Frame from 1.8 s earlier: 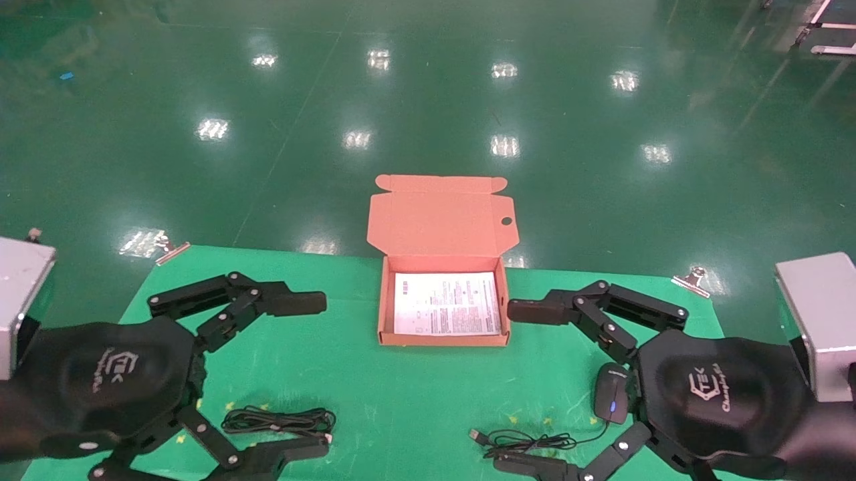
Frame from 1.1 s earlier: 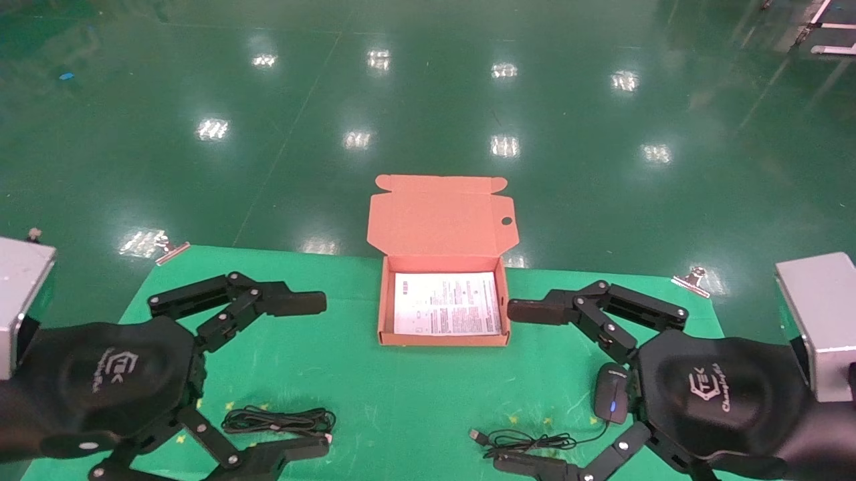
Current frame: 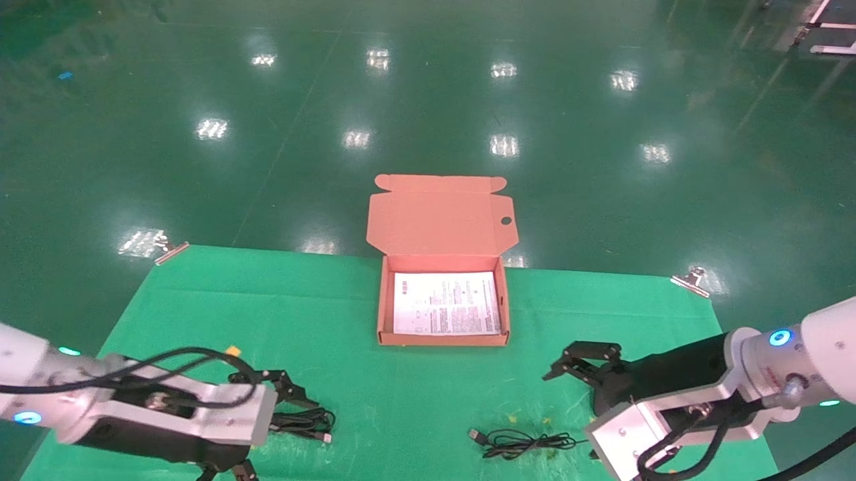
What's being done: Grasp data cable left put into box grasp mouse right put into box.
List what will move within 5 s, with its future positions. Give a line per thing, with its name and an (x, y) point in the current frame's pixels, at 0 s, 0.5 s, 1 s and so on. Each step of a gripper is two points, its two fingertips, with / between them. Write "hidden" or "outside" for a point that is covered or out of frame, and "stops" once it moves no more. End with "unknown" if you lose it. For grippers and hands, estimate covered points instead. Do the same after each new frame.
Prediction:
coiled black data cable: (278, 422) (278, 422) (278, 422) (278, 422) (278, 422) (278, 422) (280, 424) (272, 423) (292, 322) (319, 205) (331, 155)
black wired mouse: hidden hidden (611, 393) (611, 393) (611, 393) (611, 393) (611, 393) (609, 396) (559, 293) (495, 184) (468, 172)
robot's left gripper: outside/(316, 421) (264, 475)/(285, 413) (271, 461)/(285, 405) (277, 459)/(284, 405) (276, 457)/(281, 406) (280, 451)/(284, 414) (283, 440)/(285, 425) (273, 395)/(273, 388) (296, 271)/(295, 266) (329, 181)/(327, 175) (328, 165)/(327, 160)
robot's right gripper: (593, 455)/(555, 393) (603, 453)/(566, 401) (582, 466)/(554, 412) (560, 463)/(538, 411) (558, 459)/(538, 409) (553, 453)/(538, 416) (548, 439)/(542, 424) (568, 351)/(568, 347) (528, 179)/(529, 176) (461, 94)/(462, 90) (450, 92)/(450, 88)

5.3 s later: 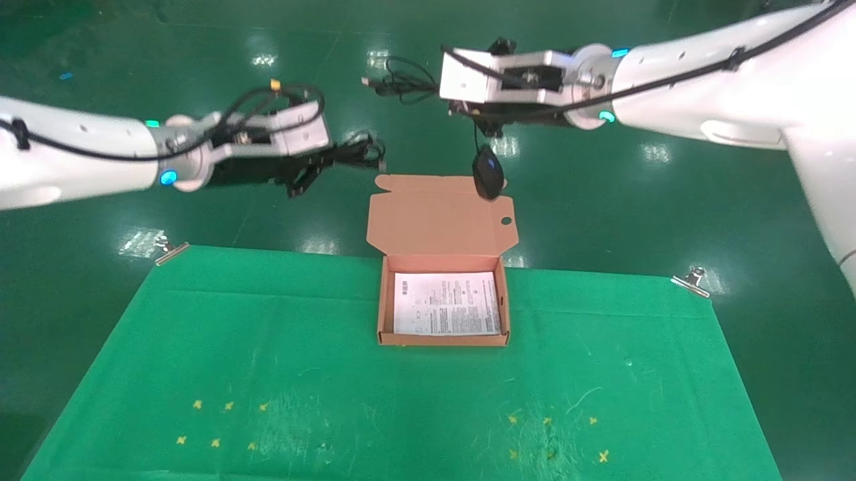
coiled black data cable: (329, 154) (289, 220) (277, 236) (268, 248) (265, 253) (284, 258) (387, 268) (443, 290) (451, 290) (443, 303) (442, 305)
black wired mouse: (488, 172) (446, 230) (431, 267) (419, 303) (418, 319) stops
robot's left gripper: (316, 193)/(315, 188) (280, 238)/(279, 233) (262, 260)/(261, 255) (260, 263)/(259, 258) (261, 264)/(260, 259) (324, 272)/(323, 267) (395, 278)/(395, 273) (434, 292)/(433, 287) (438, 294)/(437, 287) (414, 244)/(410, 221) (411, 265)/(397, 223)
robot's right gripper: (446, 124)/(446, 120) (427, 183)/(427, 180) (409, 229)/(409, 225) (404, 266)/(404, 263) (443, 288)/(444, 284) (476, 277)/(479, 264) (538, 265)/(546, 237) (578, 276)/(592, 232) (582, 279)/(599, 229) (571, 225)/(586, 172) (546, 269)/(564, 218)

